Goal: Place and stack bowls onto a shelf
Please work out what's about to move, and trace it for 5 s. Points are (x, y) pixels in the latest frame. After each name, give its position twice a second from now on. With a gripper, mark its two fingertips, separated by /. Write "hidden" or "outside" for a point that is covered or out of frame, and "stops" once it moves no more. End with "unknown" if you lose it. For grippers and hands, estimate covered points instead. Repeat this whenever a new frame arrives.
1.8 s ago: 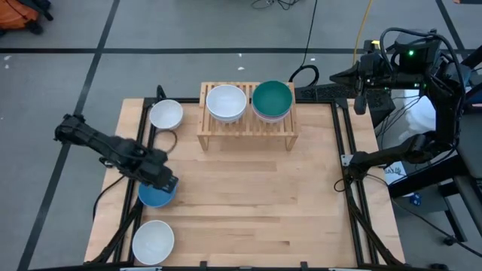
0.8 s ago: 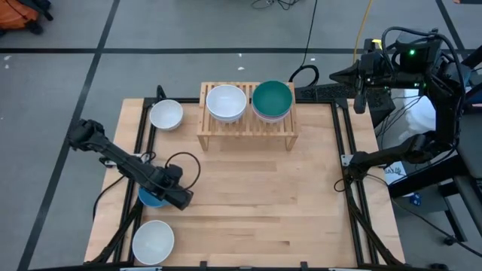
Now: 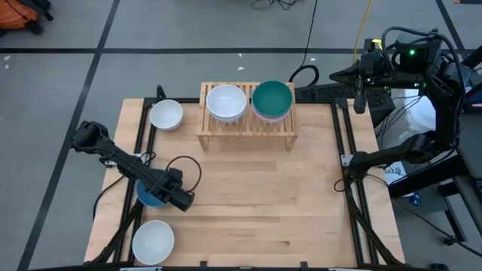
blue bowl: (154, 187) (154, 186) (156, 188) (164, 173) (177, 150) (202, 113) (212, 90) (219, 89) (223, 93) (223, 98) (219, 99)
robot's left gripper: (171, 195)/(176, 197) (168, 194)/(172, 195) (171, 195)/(171, 196) (173, 190)/(173, 190) (194, 157)/(194, 157) (217, 124)/(217, 124) (219, 110)/(219, 110) (219, 108)/(219, 108) (225, 111)/(225, 111) (222, 118)/(222, 119) (219, 110)/(220, 113)

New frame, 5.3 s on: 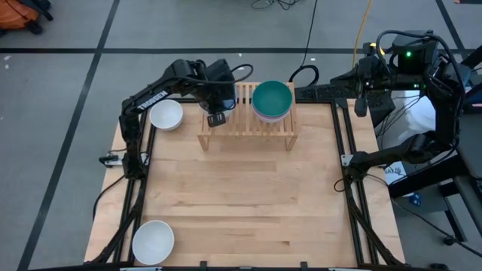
robot's left gripper: (222, 106)/(223, 109) (223, 106)/(223, 109) (223, 106)/(223, 109) (223, 106)/(223, 108) (221, 103)/(223, 108) (219, 103)/(221, 108) (222, 95)/(224, 100) (221, 95)/(221, 95) (222, 105)/(222, 105) (229, 104)/(229, 104) (207, 85)/(207, 86)

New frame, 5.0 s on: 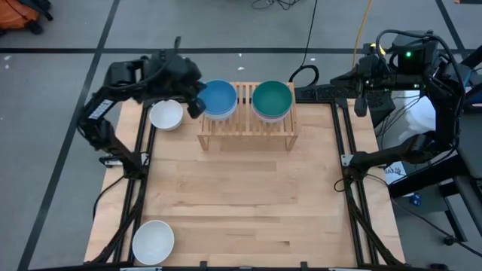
large white bowl: (153, 242) (153, 242) (153, 242) (153, 242) (153, 242) (153, 242) (153, 242) (153, 242) (153, 243) (154, 243) (171, 243)
robot's left gripper: (207, 85)/(207, 86) (195, 111)/(196, 112) (194, 148)/(194, 149) (195, 142)/(195, 143) (197, 138)/(201, 143) (181, 173)/(184, 180) (165, 198)/(166, 205) (159, 222)/(159, 230) (158, 219)/(158, 226) (161, 221)/(162, 228) (165, 227)/(165, 227)

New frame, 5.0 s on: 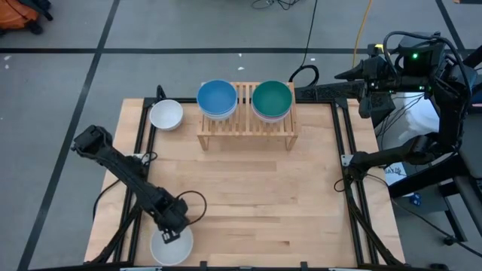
large white bowl: (171, 243) (200, 224) (213, 154) (212, 112) (209, 95) (209, 93) (213, 96) (221, 97) stops
robot's left gripper: (165, 227)/(165, 227) (187, 213)/(187, 213) (202, 147)/(202, 147) (197, 105)/(198, 105) (197, 88)/(198, 88) (195, 86)/(195, 87) (199, 88)/(201, 89) (208, 90)/(209, 91) stops

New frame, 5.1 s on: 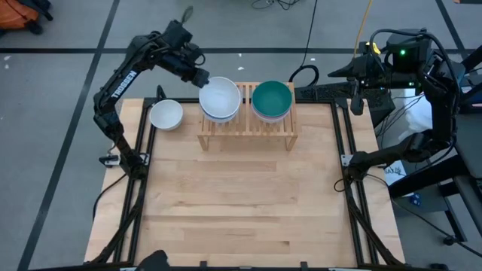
robot's left gripper: (206, 82)/(209, 84) (206, 63)/(209, 65) (204, 75)/(204, 75) (205, 88)/(205, 88) (204, 96)/(204, 96) (192, 83)/(192, 83) (170, 70)/(171, 71) (166, 82)/(169, 83) (163, 102)/(167, 104) (158, 123)/(163, 123) (156, 126)/(161, 125)

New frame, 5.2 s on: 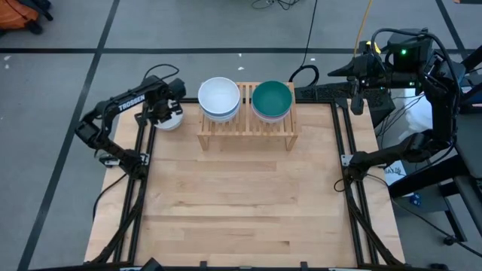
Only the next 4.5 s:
robot's left gripper: (157, 124)/(161, 122) (156, 126)/(160, 124) (162, 129)/(165, 127) (162, 134)/(166, 132) (166, 136)/(170, 134) (171, 137)/(173, 134) (167, 132)/(170, 129) (166, 133)/(170, 132) (167, 130)/(171, 132) (168, 134)/(170, 138)

